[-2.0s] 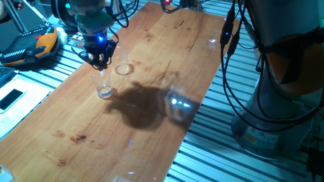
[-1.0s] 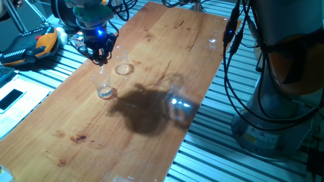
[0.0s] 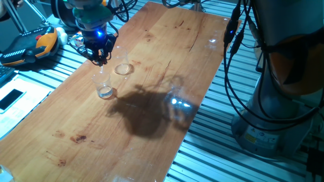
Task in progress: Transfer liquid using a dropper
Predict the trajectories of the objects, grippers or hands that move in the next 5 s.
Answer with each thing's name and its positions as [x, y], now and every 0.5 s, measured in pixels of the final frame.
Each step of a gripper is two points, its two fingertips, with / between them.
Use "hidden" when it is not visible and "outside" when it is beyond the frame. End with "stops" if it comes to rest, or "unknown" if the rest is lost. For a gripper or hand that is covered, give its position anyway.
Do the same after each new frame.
clear plastic dropper: [102, 72] [102, 72] [102, 72] [102, 72] [102, 71] [103, 69] [103, 68] [103, 68] [103, 68] [103, 68] [105, 64]

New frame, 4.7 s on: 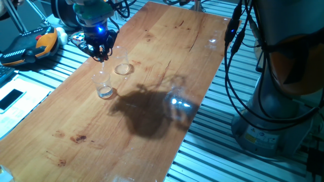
clear plastic dropper: [103, 68] [106, 61] [108, 55] [116, 49] [120, 50] [121, 54] [122, 57] stops
gripper: [102, 59]/[104, 59] [104, 55]/[105, 55] [108, 47]/[110, 46] [115, 41]/[117, 40] [120, 42]/[122, 41] [121, 46]/[123, 46] [121, 50]/[123, 49] [121, 51]/[123, 51] stops

